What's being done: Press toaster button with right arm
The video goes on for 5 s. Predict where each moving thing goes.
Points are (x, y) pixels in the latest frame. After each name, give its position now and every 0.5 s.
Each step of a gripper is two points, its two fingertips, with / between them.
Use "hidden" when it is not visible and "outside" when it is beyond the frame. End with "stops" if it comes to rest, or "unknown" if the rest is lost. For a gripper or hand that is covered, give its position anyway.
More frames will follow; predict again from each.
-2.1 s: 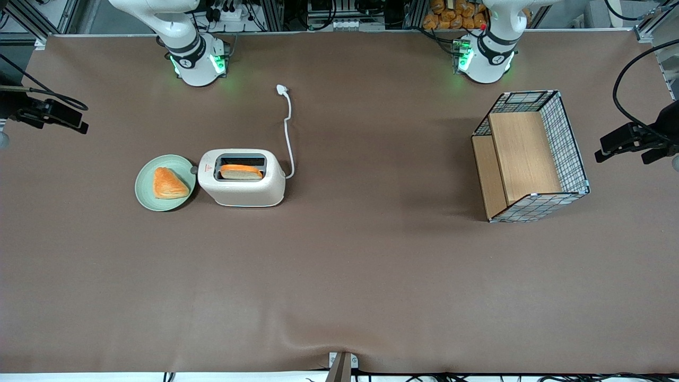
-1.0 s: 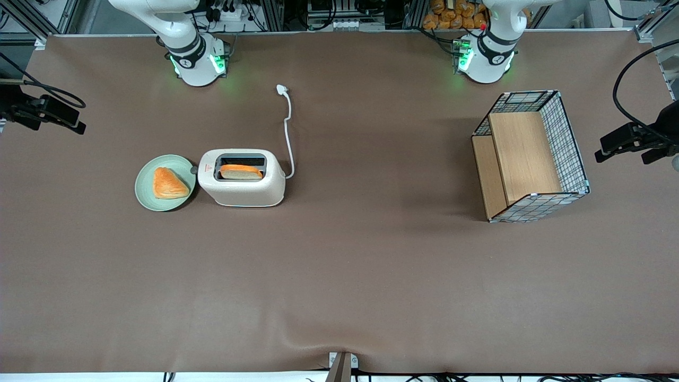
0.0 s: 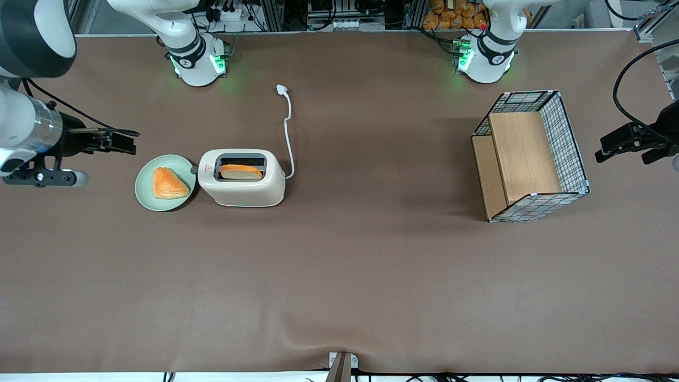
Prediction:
gripper: (95, 150)/(133, 150) (111, 145)/(147, 145) (138, 143)/(170, 143) (157, 140)/(174, 140) (174, 150)/(174, 150) (186, 160)/(186, 160) (190, 163)/(191, 163) (193, 166)/(193, 166) (195, 168)/(195, 168) stops

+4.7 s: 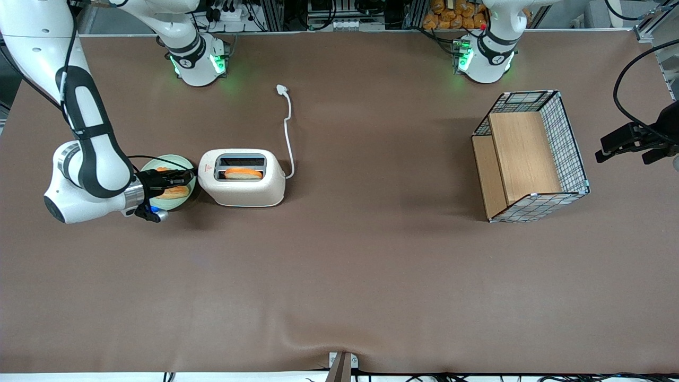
gripper: (197, 170)/(198, 170) (200, 172)/(200, 172) (200, 172)/(200, 172) (200, 173)/(200, 173) (198, 174)/(198, 174) (199, 173)/(199, 173) (192, 186)/(193, 186) (176, 190)/(189, 191) (114, 212)/(140, 207) (74, 192)/(105, 186) (94, 175)/(126, 173)

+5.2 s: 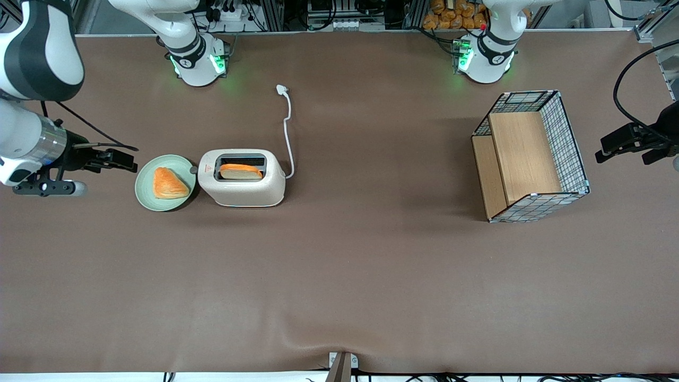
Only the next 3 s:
gripper: (101, 169)/(135, 169) (80, 170)/(116, 170) (42, 152)/(80, 154) (37, 144)/(75, 148) (22, 134)/(64, 140) stops

